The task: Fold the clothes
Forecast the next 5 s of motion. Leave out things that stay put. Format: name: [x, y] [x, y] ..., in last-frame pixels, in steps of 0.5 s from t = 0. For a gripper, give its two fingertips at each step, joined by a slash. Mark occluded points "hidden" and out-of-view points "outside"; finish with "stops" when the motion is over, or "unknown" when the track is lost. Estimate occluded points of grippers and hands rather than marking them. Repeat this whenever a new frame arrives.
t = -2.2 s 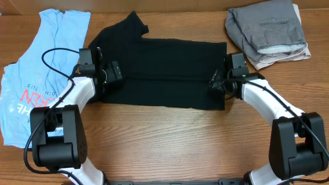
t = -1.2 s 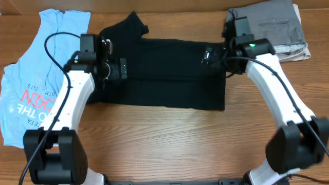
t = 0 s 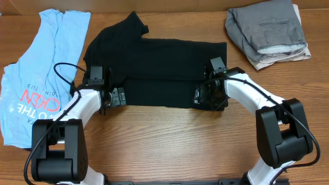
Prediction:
black t-shirt: [152, 69] [152, 73] [152, 77] [152, 80] stops
robot's left gripper: [98, 104]/[120, 99] [99, 112]/[122, 106] [101, 140]/[125, 134] [97, 122]/[121, 115] [86, 45]/[113, 40] [103, 30]/[124, 29] [108, 28]/[127, 27] [121, 30]/[125, 30] [116, 26]/[117, 26] [108, 21]/[108, 21] [108, 26]/[108, 26]
robot's right gripper: [197, 101]/[215, 104] [200, 112]/[219, 115] [201, 121]/[221, 124] [202, 100]/[226, 104] [201, 55]/[226, 56] [202, 62]/[227, 63] [202, 61]/[227, 62] [205, 58]/[225, 59] [207, 42]/[226, 44] [208, 46]/[223, 48] [209, 46]/[222, 49]

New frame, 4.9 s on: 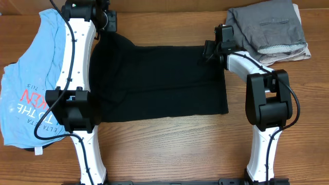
black t-shirt: [153, 81] [153, 81] [153, 82] [153, 84] [154, 89] [154, 94] [154, 95] [154, 95] [159, 94] [181, 94] [171, 93]
robot's left gripper: [108, 25]/[108, 25] [107, 28]/[107, 28] [105, 32]/[105, 32] [103, 42]/[103, 42] [99, 65]/[99, 65] [94, 84]/[94, 84] [84, 97]/[104, 97] [78, 75]/[103, 72] [69, 48]/[98, 43] [67, 48]/[95, 43] [67, 47]/[95, 44]
robot's right gripper: [208, 48]/[221, 50] [212, 45]/[222, 47] [218, 49]/[218, 49] [228, 44]/[228, 44] [232, 67]/[232, 67] [231, 76]/[231, 76] [222, 88]/[239, 93] [217, 89]/[231, 93] [224, 94]/[224, 94] [255, 89]/[255, 89] [221, 87]/[221, 88]

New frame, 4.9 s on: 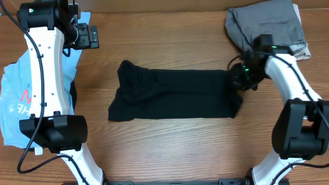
black t-shirt: [173, 94] [168, 93] [166, 93] [165, 92] [165, 92] [165, 92] [165, 93] [162, 93] [148, 89] [157, 88] [173, 90]
robot's left gripper: [67, 47]/[95, 44] [67, 47]/[96, 43] [69, 46]/[97, 43] [72, 50]/[99, 47] [89, 67]/[114, 65] [113, 86]/[133, 84] [127, 83]/[145, 84] [132, 92]/[132, 92] [118, 73]/[119, 73] [145, 74]/[145, 74] [178, 76]/[185, 79]
robot's right gripper: [228, 86]/[228, 86] [200, 87]/[201, 87] [194, 84]/[194, 84] [175, 86]/[193, 87] [194, 64]/[217, 67] [210, 62]/[234, 67] [210, 62]/[234, 66] [218, 64]/[224, 65] [196, 87]/[196, 87] [191, 92]/[191, 92] [192, 92]/[192, 92]

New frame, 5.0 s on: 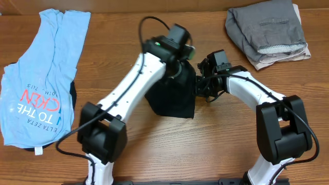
black t-shirt: [173, 90] [174, 90] [173, 89] [177, 94] [180, 99] [181, 100] [181, 100] [181, 100] [181, 100] [182, 100] [183, 103]
robot's left gripper: [178, 76]/[185, 79] [169, 75]/[192, 81] [117, 46]/[142, 43] [110, 48]/[135, 45] [110, 46]/[135, 45] [110, 44]/[135, 43] [92, 44]/[117, 40] stops
robot's right gripper: [192, 92]/[192, 92] [229, 64]/[232, 66] [181, 81]/[201, 74] [179, 88]/[183, 84] [191, 100]/[192, 100] [185, 98]/[201, 93] [165, 104]/[178, 92] [170, 94]/[171, 93] [162, 101]/[175, 90] [175, 99]/[175, 99] [188, 120]/[189, 120]

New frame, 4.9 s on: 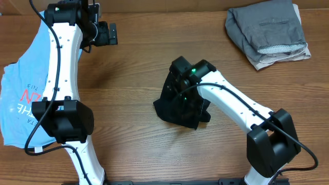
black t-shirt: [182, 101] [187, 109] [187, 109] [187, 109] [187, 109] [187, 108] [191, 107] [192, 109] [192, 110] [194, 109] [202, 106]
robot's left gripper: [91, 44]/[116, 40] [91, 42]/[116, 38] [91, 42]/[116, 38] [91, 43]/[116, 39] [91, 43]/[116, 39] [91, 43]/[116, 39] [91, 42]/[116, 38] [91, 40]/[116, 37] [91, 38]/[116, 35] stops
robot's right gripper: [186, 115]/[186, 115] [193, 132]/[200, 131] [181, 104]/[200, 101] [168, 117]/[186, 114] [167, 122]/[182, 118] [195, 119]/[195, 119] [221, 116]/[221, 116] [218, 128]/[226, 129] [198, 89]/[218, 89] [211, 88]/[212, 88] [222, 85]/[243, 92]

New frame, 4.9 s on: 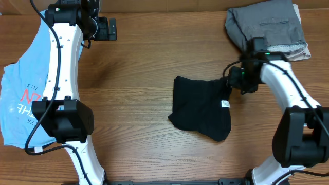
black t-shirt: [202, 106] [202, 106] [201, 103] [198, 95] [217, 52] [255, 20] [268, 22] [271, 24] stops
robot's left gripper: [90, 36]/[115, 33] [90, 37]/[115, 34] [90, 38]/[115, 36] stops
robot's right gripper: [226, 84]/[239, 88] [214, 89]/[232, 97] [205, 102]/[218, 109] [197, 105]/[198, 105] [221, 39]/[222, 40] [264, 6]/[264, 7] [275, 15]/[277, 21] [286, 23]/[294, 42] [298, 14]/[318, 29] [268, 50]/[292, 58] [271, 47]/[295, 55]

